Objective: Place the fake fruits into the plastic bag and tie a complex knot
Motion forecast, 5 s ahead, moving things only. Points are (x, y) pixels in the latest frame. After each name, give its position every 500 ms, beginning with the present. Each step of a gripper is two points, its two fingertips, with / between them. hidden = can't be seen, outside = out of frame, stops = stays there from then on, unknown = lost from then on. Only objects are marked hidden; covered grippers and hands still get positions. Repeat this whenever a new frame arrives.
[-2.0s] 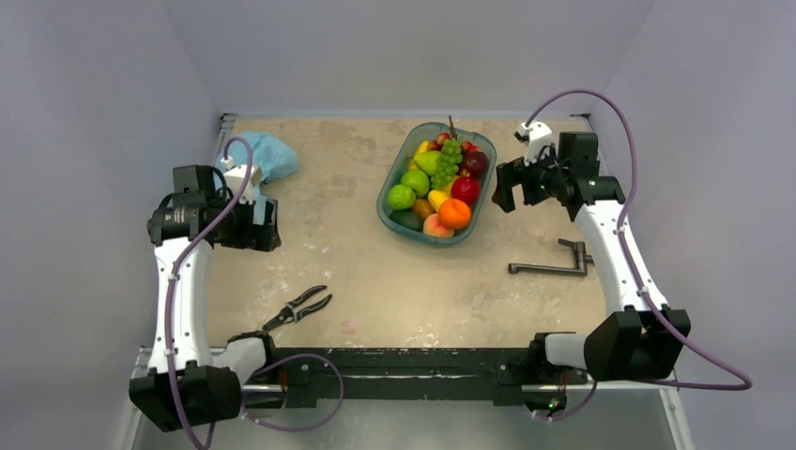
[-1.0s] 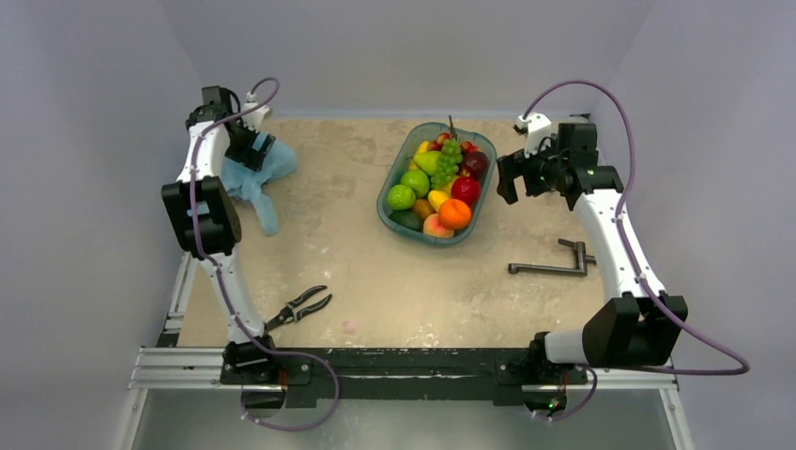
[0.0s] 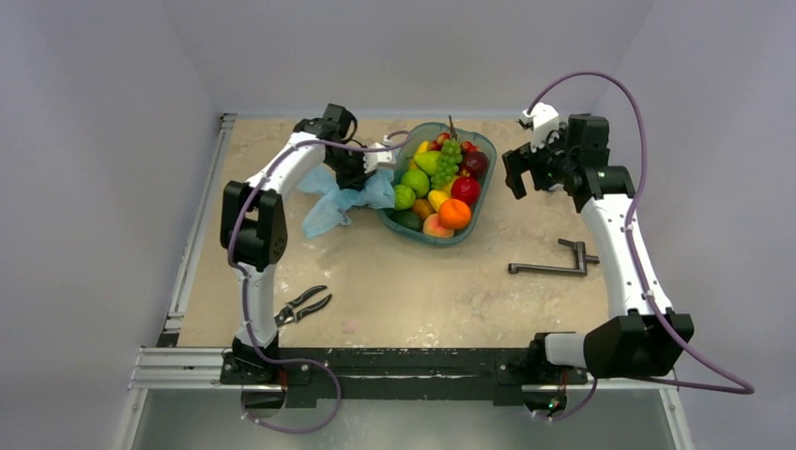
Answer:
light blue plastic bag: (342, 198) (383, 231) (396, 226) (374, 229) (378, 243) (379, 254) (380, 255) (393, 233) (394, 235) (388, 238) (377, 238)
teal tub of fake fruit: (437, 184) (459, 186) (474, 188) stops
fake orange: (454, 214) (491, 209) (512, 205) (512, 205) (512, 205) (512, 205) (512, 205) hidden hidden (512, 205) hidden
green grape bunch: (448, 162) (461, 163) (469, 167) stops
robot's left gripper: (364, 189)/(364, 189) (418, 233)/(418, 233) (391, 195)/(391, 195) (377, 217)/(377, 217) (388, 233)/(388, 233) (343, 223)/(360, 212) (346, 226)/(370, 243) (346, 255)/(360, 268) (340, 217)/(363, 241) (370, 223)/(393, 242) (345, 238)/(345, 238)
robot's right gripper: (508, 180)/(541, 163) (508, 179)/(541, 161) (488, 173)/(518, 155) (438, 243)/(455, 205) (384, 261)/(392, 219) (386, 209)/(386, 209) (382, 206)/(382, 206) (399, 172)/(399, 172) (395, 176)/(395, 176) (385, 181)/(385, 181) (398, 178)/(398, 178)

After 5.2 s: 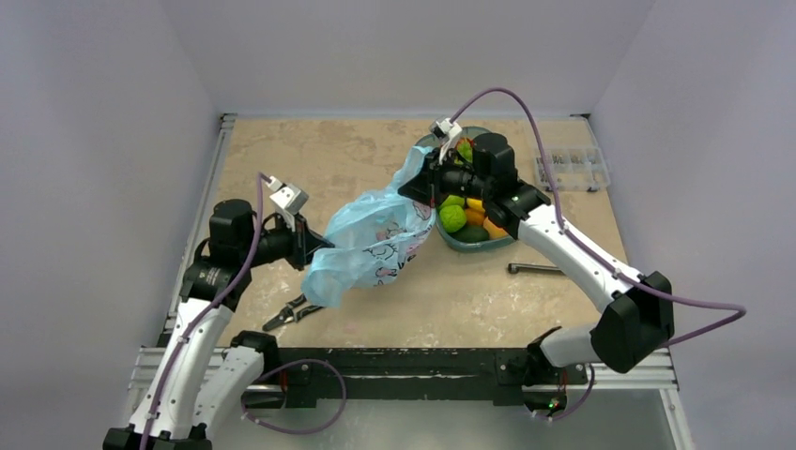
light blue plastic bag: (372, 237) (390, 246) (393, 246) (391, 253) (386, 267) (379, 272) (389, 272) (389, 272) (378, 264) (370, 261) (358, 256)
robot's left gripper: (333, 245)/(333, 245) (343, 221)/(366, 252) (367, 226)/(370, 230) (366, 229)/(366, 229) (328, 238)/(331, 239) (345, 204)/(364, 236) (352, 228)/(352, 228) (324, 212)/(337, 198) (339, 222)/(352, 251) (337, 294)/(337, 304) (309, 266)/(312, 280)
robot's right gripper: (400, 189)/(400, 189) (385, 193)/(385, 193) (378, 203)/(386, 196) (397, 213)/(404, 202) (412, 226)/(412, 226) (396, 234)/(396, 234) (399, 243)/(399, 243) (397, 237)/(397, 237) (387, 222)/(387, 222) (398, 205)/(398, 205) (405, 210)/(412, 198)

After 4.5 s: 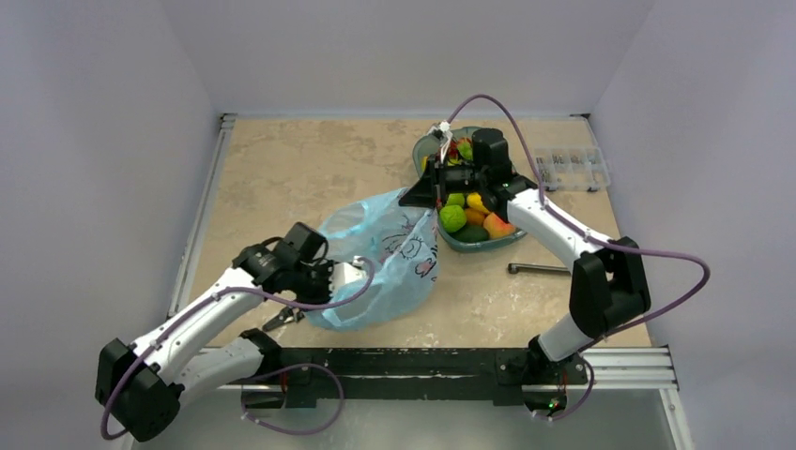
light blue plastic bag: (369, 261) (357, 256) (357, 270) (358, 278) (344, 231) (346, 225) (347, 223) (353, 218) (352, 227) (342, 225) (349, 229)
robot's left gripper: (328, 295)/(329, 306) (312, 260)/(315, 274) (337, 237)/(337, 253) (339, 216)/(343, 237) (306, 157)/(330, 179) (343, 230)/(355, 240) (312, 236)/(327, 255) (349, 207)/(357, 217) (315, 241)/(322, 255) (341, 225)/(342, 232) (350, 258)/(349, 266)
robot's right gripper: (399, 203)/(399, 203) (404, 213)/(413, 198) (387, 208)/(389, 173) (371, 218)/(371, 218) (380, 193)/(380, 193) (387, 198)/(387, 198) (403, 190)/(403, 190) (398, 190)/(398, 190) (418, 196)/(418, 196) (396, 176)/(414, 148) (353, 196)/(358, 164)

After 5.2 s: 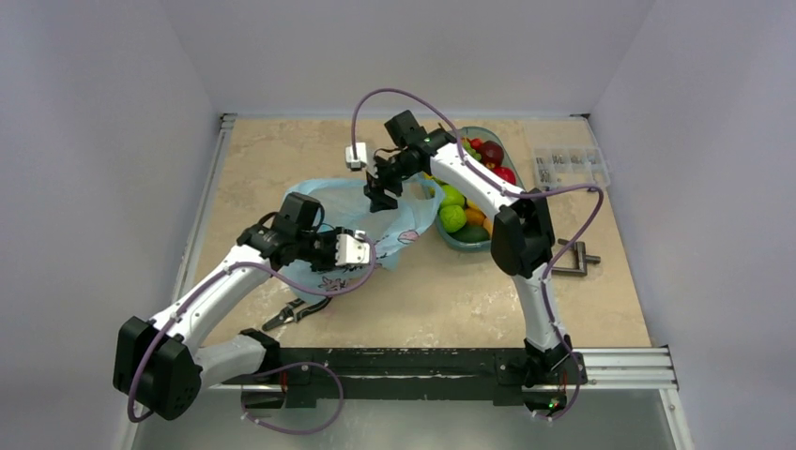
light blue plastic bag: (357, 234) (374, 226) (366, 227) (366, 229) (363, 222) (368, 232) (364, 218) (365, 216) (366, 213) (361, 220) (361, 227)
robot's left gripper: (349, 252)/(348, 262) (324, 191)/(339, 207) (346, 219)/(357, 229) (340, 215)/(355, 228) (339, 218)/(347, 225) (344, 212)/(344, 212) (324, 180)/(324, 180) (271, 211)/(271, 211) (260, 201)/(292, 209) (264, 159)/(304, 177) (277, 198)/(314, 216)
robot's right gripper: (369, 209)/(367, 191) (384, 185)/(384, 185) (383, 194)/(383, 194) (382, 197)/(382, 197) (386, 196)/(386, 196) (386, 197)/(386, 197) (401, 192)/(401, 192) (416, 179)/(416, 179) (398, 189)/(398, 189) (389, 184)/(389, 184) (388, 182)/(388, 182)

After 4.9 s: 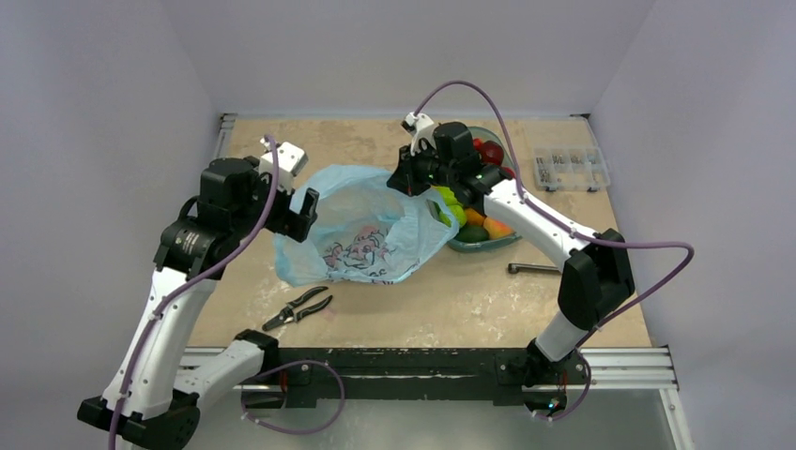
fake orange: hidden hidden hidden (512, 205) (512, 206) (485, 181) (438, 136) (355, 227) (369, 245) (370, 252) (369, 252)
robot's left gripper: (280, 195)/(317, 215) (306, 236)/(306, 236) (317, 232)/(317, 232) (318, 236)/(318, 236) stops
robot's right gripper: (388, 183)/(388, 183) (384, 184)/(384, 184) (369, 165)/(390, 150) (474, 157)/(500, 139) (503, 223)/(526, 202) (510, 215)/(522, 203) (446, 153)/(458, 136) (360, 246)/(365, 228) (378, 264)/(385, 235) (366, 172)/(381, 139) (444, 161)/(466, 144)

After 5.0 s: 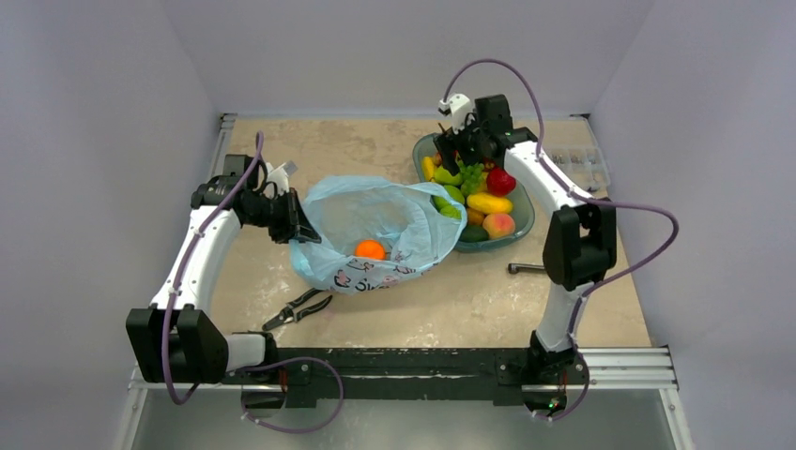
green grape bunch: (469, 167) (471, 170) (468, 162) (436, 148) (380, 183) (358, 227) (347, 250) stops
robot's right gripper: (445, 164)/(467, 147) (450, 167)/(467, 155) (460, 156)/(460, 156) (460, 117)/(460, 117) (384, 172)/(384, 172) (360, 231)/(360, 231) (358, 229)/(364, 200) (446, 126)/(476, 110) (468, 156)/(499, 147) (473, 162)/(501, 152) (464, 143)/(485, 133)

